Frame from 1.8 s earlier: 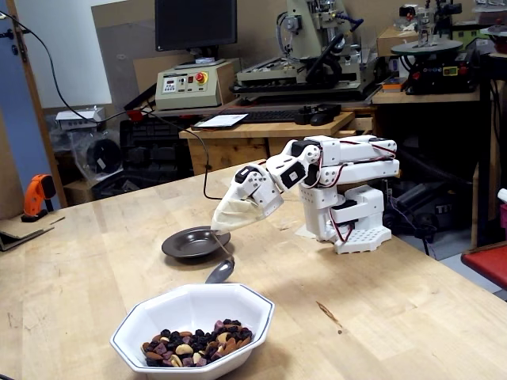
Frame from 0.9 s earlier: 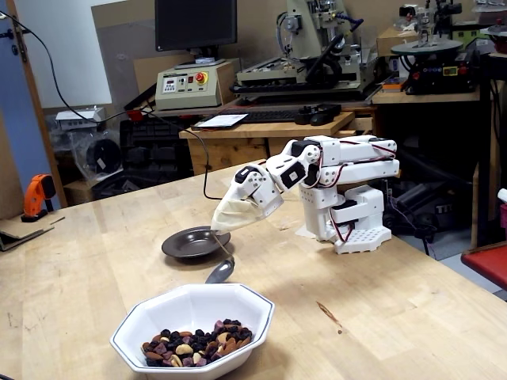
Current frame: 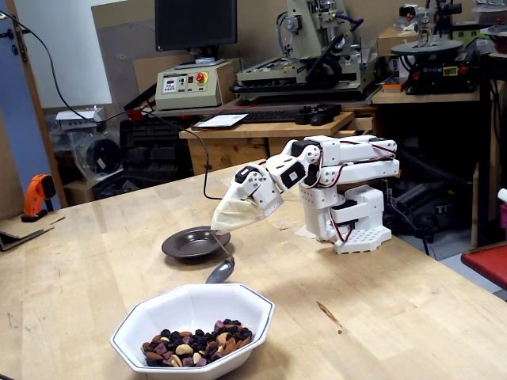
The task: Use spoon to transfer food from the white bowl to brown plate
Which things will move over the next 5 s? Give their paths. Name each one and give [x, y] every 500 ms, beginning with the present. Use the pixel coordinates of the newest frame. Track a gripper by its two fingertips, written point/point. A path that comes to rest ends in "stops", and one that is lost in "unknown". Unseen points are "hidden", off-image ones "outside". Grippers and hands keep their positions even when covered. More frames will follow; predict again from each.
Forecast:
metal spoon: [223, 263] [223, 263] [223, 263] [196, 240] [184, 194] [231, 184] [240, 217] [224, 230] [227, 266] [233, 287] [225, 306]
white taped gripper: [212, 229]/[216, 233] [212, 229]/[216, 233] [212, 229]/[216, 233] [196, 202]/[200, 206] [190, 154]/[194, 159] [232, 140]/[237, 144] [232, 172]/[238, 176] [216, 183]/[221, 187] [214, 223]/[220, 226] [216, 247]/[222, 250] [210, 268]/[216, 271]

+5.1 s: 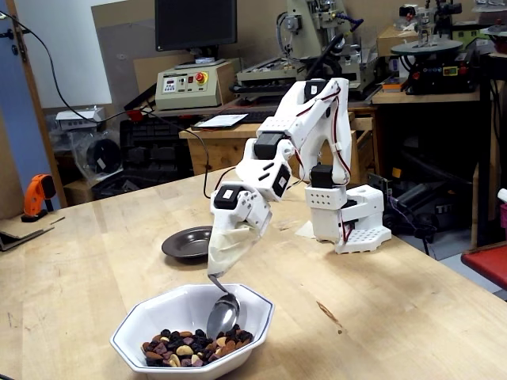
metal spoon: [223, 310] [219, 313] [210, 316] [200, 321] [196, 325] [193, 324] [187, 322] [182, 320] [176, 311] [170, 301] [162, 287]
dark dried fruit pieces: [193, 344] [193, 344] [192, 345] [186, 347] [182, 348] [179, 347] [174, 346] [169, 344] [161, 334] [154, 324] [145, 309]
white taped gripper: [208, 273]/[215, 276] [205, 276]/[212, 279] [197, 277]/[202, 280] [188, 281]/[193, 285] [184, 284]/[189, 288] [182, 283]/[187, 287] [178, 280]/[183, 284] [174, 277]/[180, 281] [171, 266]/[177, 270] [169, 255]/[174, 260] [163, 241]/[169, 245]

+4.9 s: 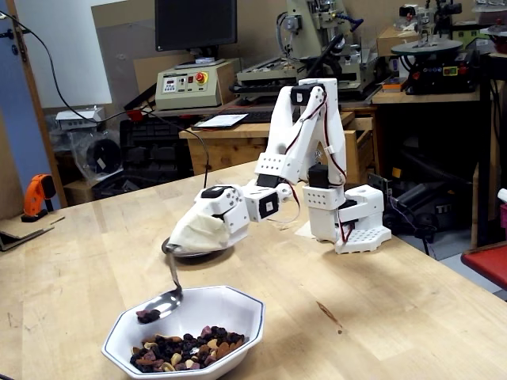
metal spoon: [165, 294] [149, 262] [132, 230] [135, 207] [146, 199] [159, 204] [168, 203] [176, 203] [180, 205] [185, 207] [191, 209]
dark dried fruit pieces: [148, 316] [133, 281] [117, 245] [119, 221] [131, 212] [145, 217] [155, 217] [164, 217] [168, 219] [175, 226] [185, 237]
white taped gripper: [166, 246]/[172, 251] [151, 218]/[155, 223] [135, 189]/[139, 195] [138, 171]/[142, 176] [150, 165]/[153, 170] [159, 170]/[163, 175] [167, 169]/[171, 174] [173, 170]/[177, 175] [176, 172]/[180, 177] [180, 174]/[184, 178] [186, 177]/[190, 181]

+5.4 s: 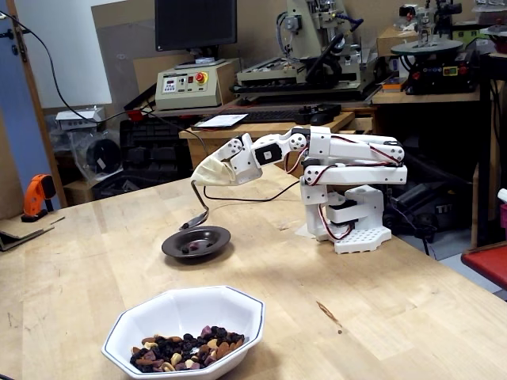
metal spoon: [196, 211] [198, 212] [202, 215] [215, 226] [215, 223] [212, 219] [202, 195] [196, 167] [200, 166] [214, 194] [221, 217]
white taped gripper: [191, 179]/[195, 184] [193, 180]/[196, 185] [195, 184]/[199, 188] [203, 196]/[207, 200] [202, 193]/[207, 197] [200, 187]/[205, 191] [196, 161]/[200, 166] [196, 132]/[199, 137] [201, 128]/[205, 133] [209, 155]/[214, 159] [213, 177]/[218, 181]

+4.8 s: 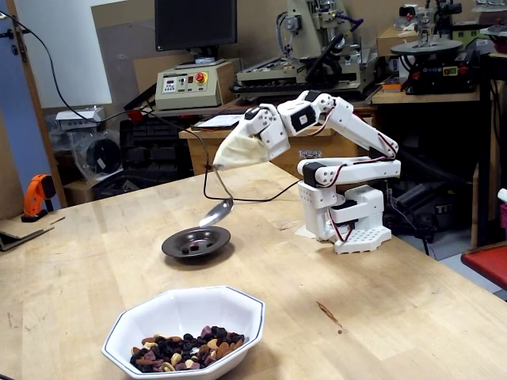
metal spoon: [219, 203] [219, 226] [210, 231] [200, 232] [190, 233] stops
white taped gripper: [212, 165]/[217, 169] [210, 187]/[215, 190] [202, 191]/[207, 195] [196, 192]/[201, 196] [190, 193]/[194, 198] stops

